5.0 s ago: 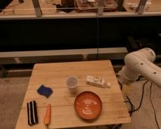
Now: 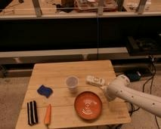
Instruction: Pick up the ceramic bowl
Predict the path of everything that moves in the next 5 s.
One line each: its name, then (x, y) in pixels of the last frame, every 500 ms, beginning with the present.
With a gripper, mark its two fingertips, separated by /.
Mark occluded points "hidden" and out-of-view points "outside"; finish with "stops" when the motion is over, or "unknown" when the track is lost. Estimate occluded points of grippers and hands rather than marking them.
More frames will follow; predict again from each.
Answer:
orange ceramic bowl: (88, 106) (88, 106) (88, 106) (88, 106) (88, 106) (88, 106) (88, 106) (88, 106) (88, 106) (89, 102) (90, 99)
robot's right gripper: (108, 105)/(99, 89) (107, 105)/(99, 89) (110, 102)/(99, 87) (113, 102)/(97, 93) (110, 103)/(93, 100) (111, 104)/(93, 100) (110, 104)/(93, 100) (108, 104)/(95, 101) (107, 104)/(97, 102) (102, 103)/(100, 102) (103, 100)/(101, 100)

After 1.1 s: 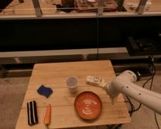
orange ceramic bowl: (88, 106) (88, 106) (88, 106) (88, 106) (88, 106) (88, 106) (88, 106) (90, 101) (90, 99) (89, 98) (89, 98)
robot's right gripper: (111, 101)/(99, 87) (113, 102)/(97, 95) (110, 103)/(92, 100) (110, 104)/(93, 100) (110, 104)/(93, 100) (108, 104)/(95, 101) (105, 104)/(98, 102) (102, 103)/(100, 102) (103, 100)/(101, 99) (102, 100)/(100, 100) (102, 97)/(100, 97)

